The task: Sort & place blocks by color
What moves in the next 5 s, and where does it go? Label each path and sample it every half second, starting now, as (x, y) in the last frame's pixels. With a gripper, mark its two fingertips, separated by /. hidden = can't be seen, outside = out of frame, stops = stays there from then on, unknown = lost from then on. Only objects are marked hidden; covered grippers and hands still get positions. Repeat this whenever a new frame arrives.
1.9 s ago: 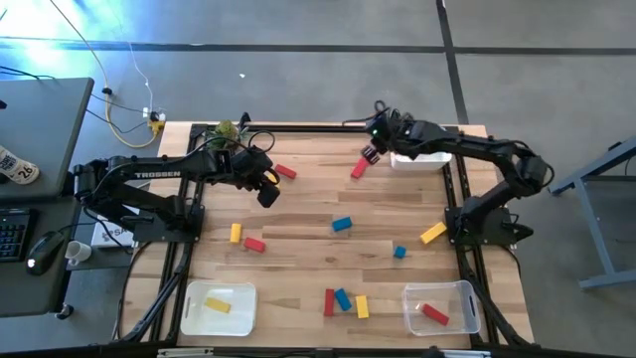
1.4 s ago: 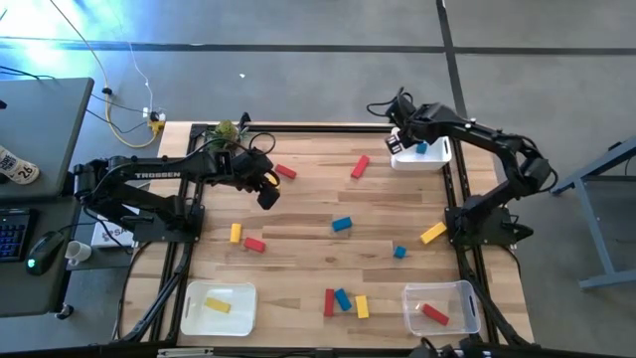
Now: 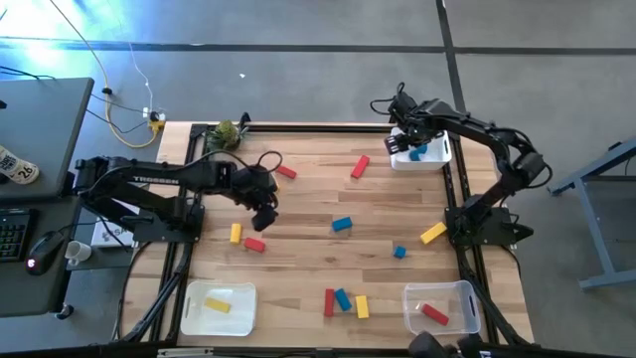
red block: (254, 245) (254, 245) (254, 245) (254, 245) (254, 245) (254, 245) hidden hidden hidden (297, 222) (311, 210)
robot's left gripper: (273, 204)/(277, 216) (268, 219)/(269, 233) (255, 232)/(253, 247) (253, 231)/(250, 246) (253, 233)/(249, 247) (252, 236)/(247, 249) (253, 240)/(249, 251) (254, 242)/(251, 248) (270, 232)/(269, 238) (298, 218)/(297, 225) (324, 202)/(324, 209)
robot's right gripper: (404, 147)/(413, 143) (393, 151)/(402, 149) (382, 163)/(391, 162) (374, 179)/(384, 177) (372, 187)/(381, 185) (372, 187)/(381, 186) (372, 188)/(381, 186) (369, 193)/(378, 191) (350, 192)/(362, 186) (335, 199)/(340, 186) (332, 200)/(335, 185)

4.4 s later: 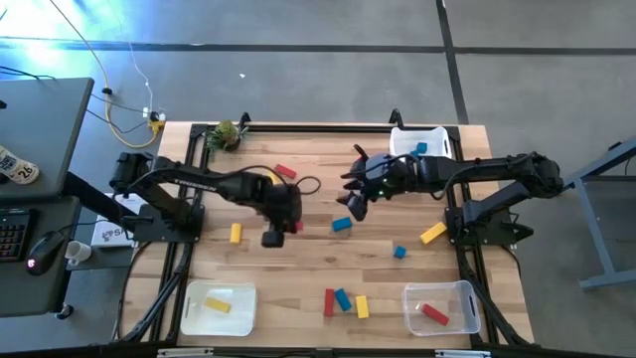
red block: (294, 225) (308, 212) (323, 200) (334, 190) (336, 191) (353, 216) hidden hidden hidden hidden hidden
robot's left gripper: (292, 222)/(291, 228) (320, 205)/(320, 211) (332, 194)/(332, 201) (335, 193)/(335, 200) (335, 189)/(336, 200) (329, 189)/(331, 203) (324, 192)/(325, 206) (324, 192)/(325, 206) (324, 191)/(325, 205) (323, 184)/(325, 198) (317, 177)/(320, 190)
robot's right gripper: (336, 200)/(343, 188) (334, 200)/(337, 186) (331, 202)/(333, 187) (330, 199)/(332, 187) (331, 197)/(332, 190) (349, 219)/(351, 212) (378, 258)/(382, 252) (407, 284)/(412, 279) (423, 303)/(429, 298) (426, 308)/(437, 301) (416, 306)/(429, 298)

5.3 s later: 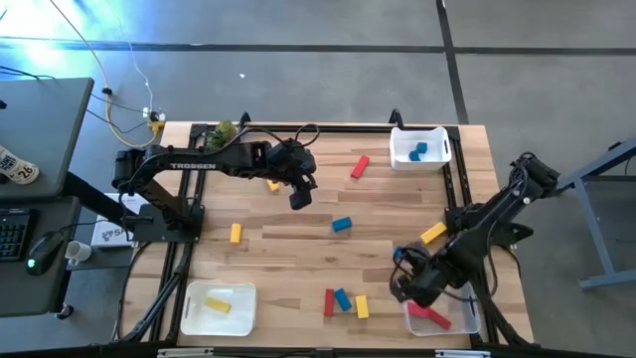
long blue block: (342, 224) (342, 224) (342, 224) (342, 224) (343, 220) (346, 211) (350, 202) (352, 197) hidden hidden hidden
robot's left gripper: (313, 173)/(316, 186) (302, 167)/(307, 179) (293, 168)/(300, 177) (285, 168)/(292, 177) (284, 168)/(292, 177) (284, 168)/(292, 177) (284, 168)/(292, 177) (284, 168)/(292, 177) (284, 167)/(292, 176) (285, 167)/(293, 175) (291, 163)/(296, 174)
robot's right gripper: (401, 289)/(414, 283) (371, 237)/(381, 227) (345, 204)/(348, 188) (343, 219)/(340, 204) (345, 230)/(341, 216) (345, 230)/(343, 220) (349, 222)/(349, 216) (364, 183)/(366, 177) (401, 141)/(406, 137) (419, 138)/(423, 134) (417, 146)/(422, 142)

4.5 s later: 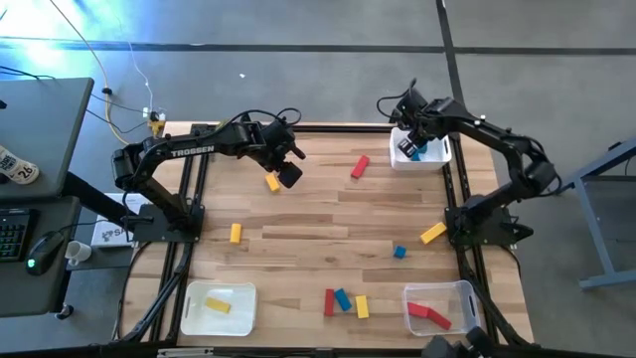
red block: hidden hidden hidden (285, 171) (285, 171) (285, 172) (285, 173) hidden hidden (294, 176) (319, 172)
robot's left gripper: (285, 167)/(293, 175) (291, 163)/(296, 174) (289, 157)/(292, 169) (286, 163)/(290, 174) (289, 169)/(290, 181) (287, 171)/(286, 182) (289, 166)/(287, 178) (288, 171)/(286, 183) (287, 177)/(287, 181) (299, 178)/(298, 181) (322, 171)/(323, 175)
robot's right gripper: (419, 138)/(423, 134) (417, 146)/(422, 142) (414, 148)/(423, 142) (408, 150)/(418, 146) (401, 148)/(411, 143) (393, 150)/(404, 145) (392, 150)/(402, 145) (391, 150)/(401, 145) (389, 152)/(399, 147) (372, 167)/(380, 160) (352, 185)/(357, 177)

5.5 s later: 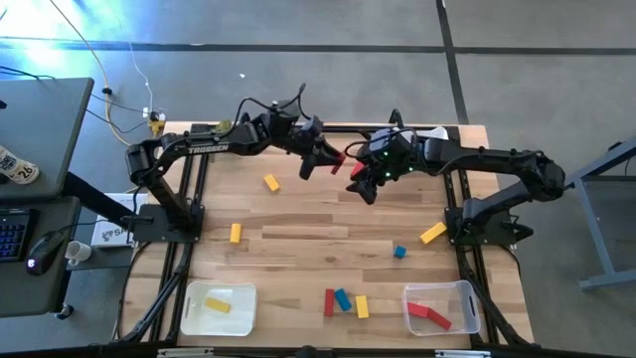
red block: (338, 163) (341, 162) (342, 160) (343, 158) (344, 156) (344, 153) (349, 157) (360, 183) hidden hidden hidden
robot's right gripper: (346, 188)/(351, 180) (343, 180)/(348, 171) (338, 173)/(343, 164) (337, 170)/(342, 161) (334, 163)/(341, 154) (335, 160)/(337, 157) (341, 166)/(344, 163) (356, 203)/(359, 200) (385, 252)/(389, 249) (414, 283)/(419, 281) (443, 309)/(448, 305)

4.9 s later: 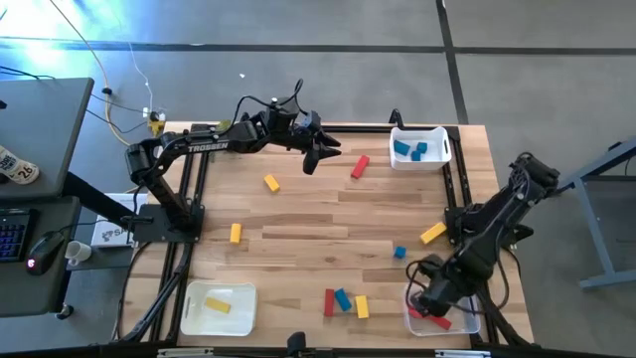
robot's left gripper: (340, 146)/(341, 153) (340, 147)/(341, 154) (331, 152)/(331, 160) (315, 142)/(317, 150) (299, 146)/(300, 154) (294, 150)/(295, 158) (293, 147)/(294, 155) stops
robot's right gripper: (438, 304)/(444, 301) (440, 313)/(450, 307) (416, 297)/(428, 291) (388, 264)/(398, 257) (388, 248)/(396, 240) (391, 244)/(403, 236) (390, 245)/(400, 234) (395, 256)/(404, 245) (396, 256)/(405, 245) (397, 256)/(401, 251) (386, 242)/(390, 238)

